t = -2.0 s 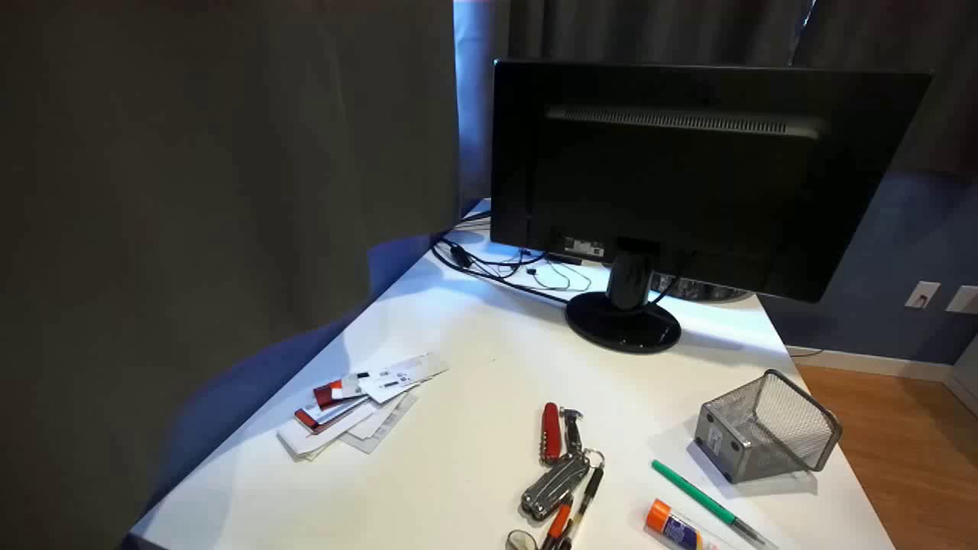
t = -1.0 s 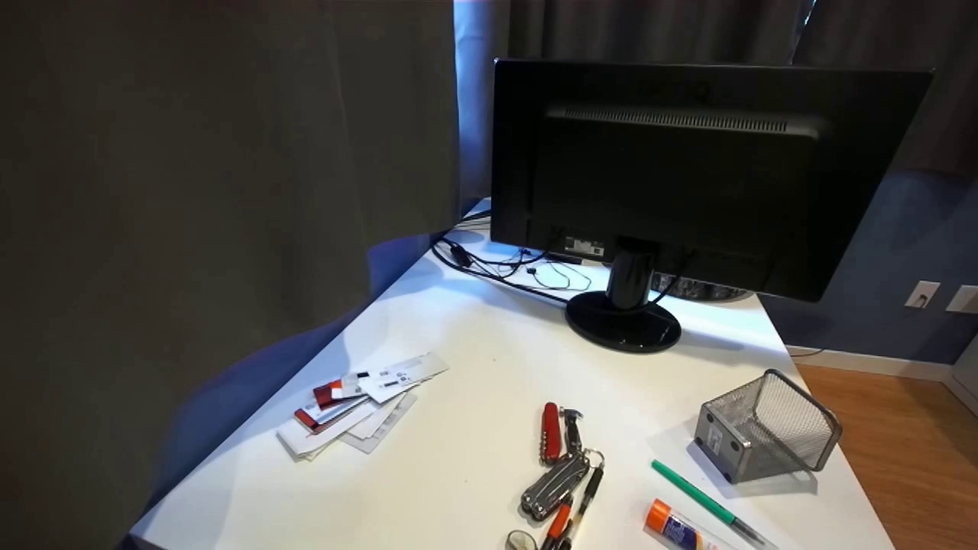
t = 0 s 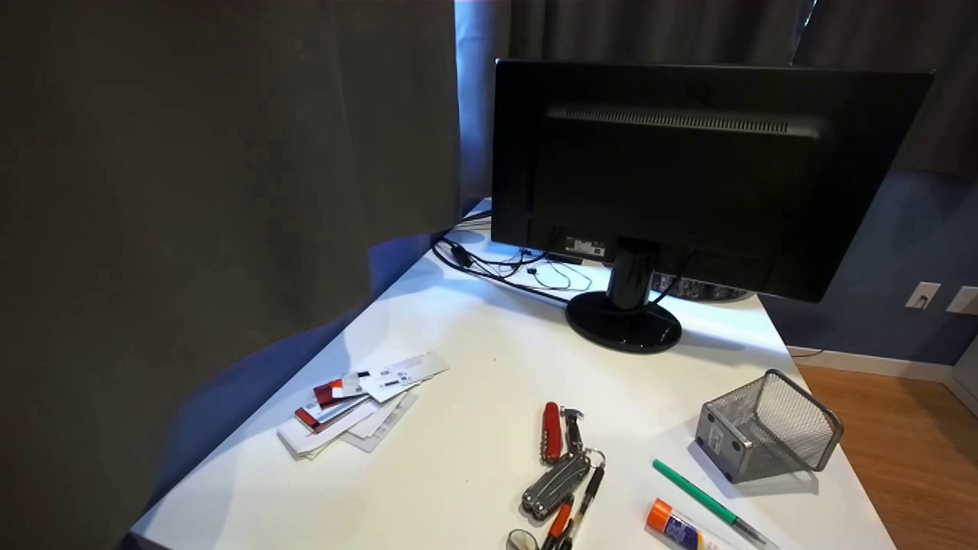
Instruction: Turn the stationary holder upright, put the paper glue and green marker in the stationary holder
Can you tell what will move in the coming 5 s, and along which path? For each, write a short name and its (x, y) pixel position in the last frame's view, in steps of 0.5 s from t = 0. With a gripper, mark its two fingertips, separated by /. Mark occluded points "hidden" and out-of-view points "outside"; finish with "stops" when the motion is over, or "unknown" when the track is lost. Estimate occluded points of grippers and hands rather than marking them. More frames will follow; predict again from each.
metal mesh stationery holder: (766, 428) (766, 428) (766, 428) (766, 428) (766, 428) (766, 426) (763, 413) (765, 399) (773, 394) (785, 379) (793, 380)
gripper: outside outside (916, 398)/(930, 370) (843, 387)/(845, 357) (806, 409)/(804, 382) (790, 410)/(790, 393) (786, 389)/(786, 386) (785, 374)/(785, 373) (788, 386)/(789, 388) (795, 358)/(795, 360) (801, 366)/(801, 369)

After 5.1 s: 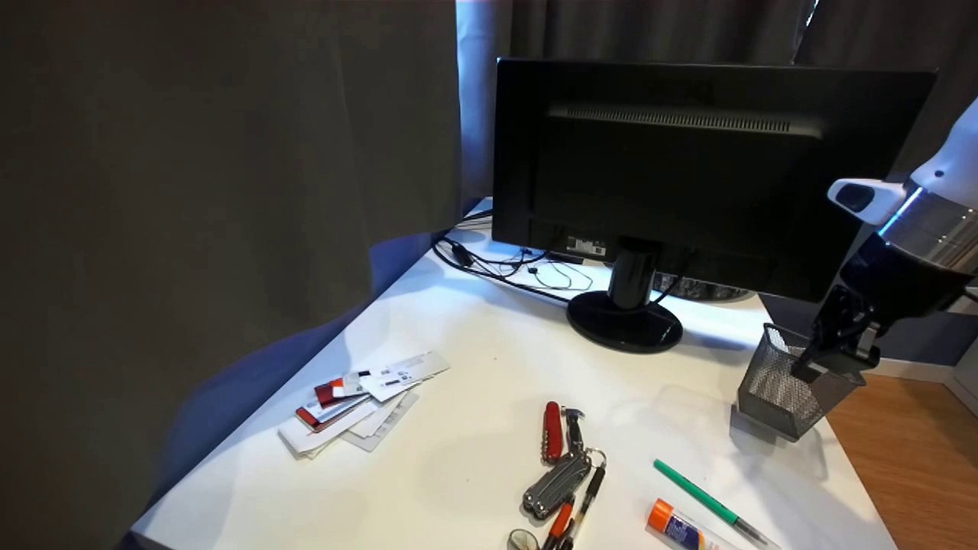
orange-capped glue stick: (697, 538) (697, 538) (697, 538) (697, 538) (697, 538) (697, 538) (697, 538) (702, 526) (707, 514) (717, 499) (785, 448)
gripper: (801, 371)/(801, 374) (800, 381)/(801, 396) (807, 334)/(803, 372) (824, 406)/(833, 458) (818, 480)/outside (794, 510)/outside (766, 523)/outside (745, 531)/outside (733, 533)/outside (738, 499)/(740, 517) (807, 448)/(816, 468)

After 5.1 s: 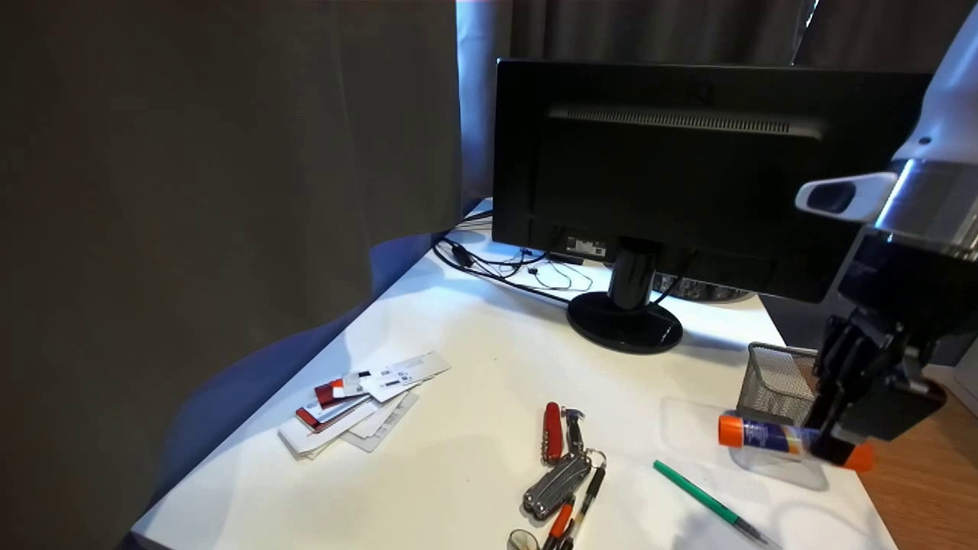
orange-capped glue stick: (795, 442) (824, 389) (854, 336) (846, 332) (837, 328) (820, 335) (803, 341) (787, 347) (781, 359) (770, 387) (770, 402)
gripper: (818, 432)/(827, 452) (871, 324)/(882, 340) (876, 325)/(887, 341) (875, 308)/(892, 327) (853, 304)/(872, 323) (826, 316)/(846, 334) (803, 317)/(822, 333) (790, 322)/(807, 338) (788, 330)/(804, 346) (765, 331)/(794, 364) (745, 315)/(786, 365)

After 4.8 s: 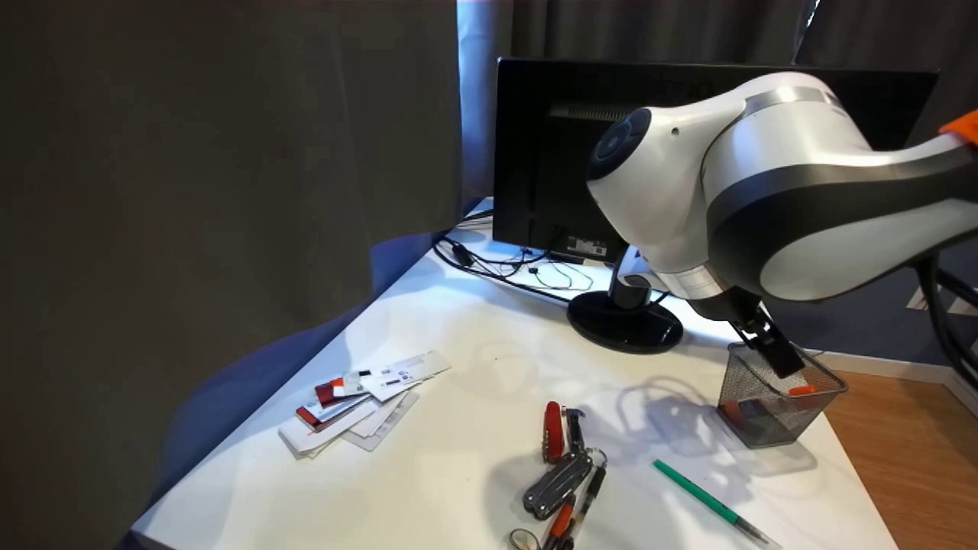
green marker: (715, 507) (721, 507) (721, 507) (721, 507) (721, 507) (721, 507) (721, 507) (721, 507) (722, 502) (722, 489) (729, 464)
gripper: (749, 319)/(788, 365) (785, 263)/(828, 307) (821, 223)/(869, 263) (822, 242)/(870, 282) (767, 305)/(806, 344) (717, 363)/(731, 415) (724, 392)/(739, 448) (704, 419)/(704, 473) (692, 444)/(686, 488) (688, 463)/(685, 479) (689, 442)/(688, 447)

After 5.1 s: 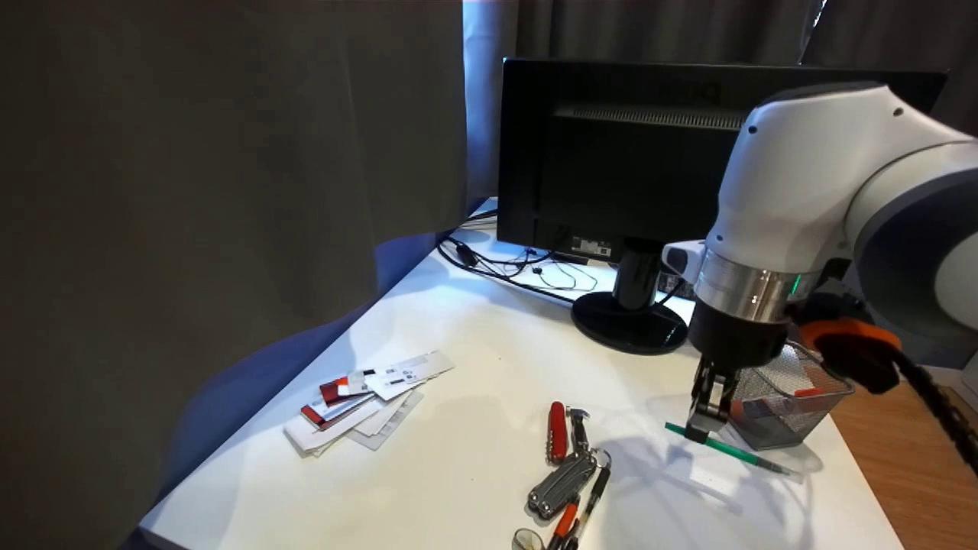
green marker: (733, 452) (752, 380) (773, 356) (765, 349) (759, 334) (754, 318) (749, 302) (770, 312) (774, 316) (768, 320) (762, 326)
gripper: (693, 427)/(692, 433) (709, 350)/(708, 355) (727, 332)/(727, 336) (722, 326)/(721, 331) (703, 277)/(703, 281) (709, 270)/(708, 274) (719, 276)/(719, 280) (741, 287)/(742, 291) (745, 289)/(746, 293) (740, 290)/(741, 293) (738, 297)/(738, 301)

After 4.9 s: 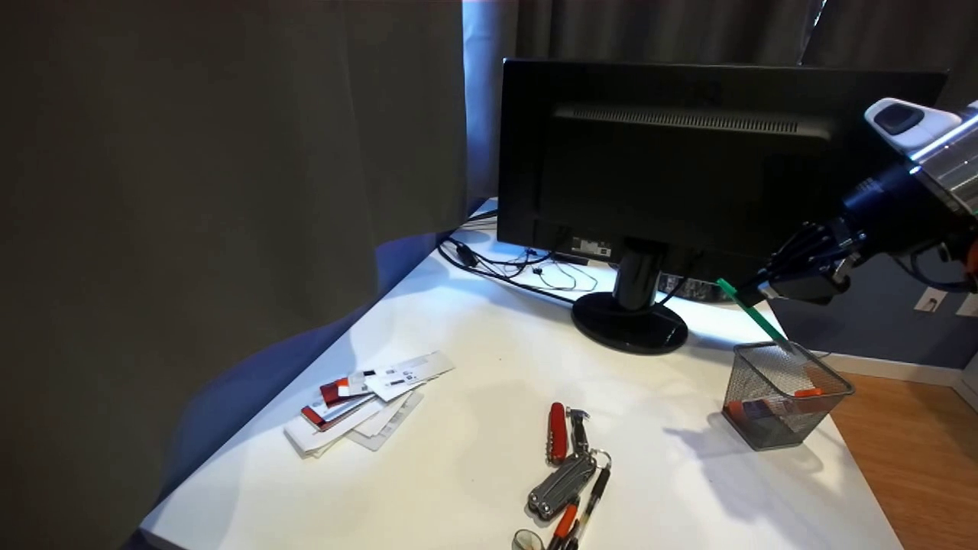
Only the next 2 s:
green marker: (763, 322) (758, 338) (746, 363) (750, 377) (753, 390)
gripper: (738, 295)/(738, 299) (735, 308)/(736, 312) (741, 310)/(744, 326) (743, 288)/(751, 324) (796, 264)/(804, 301)

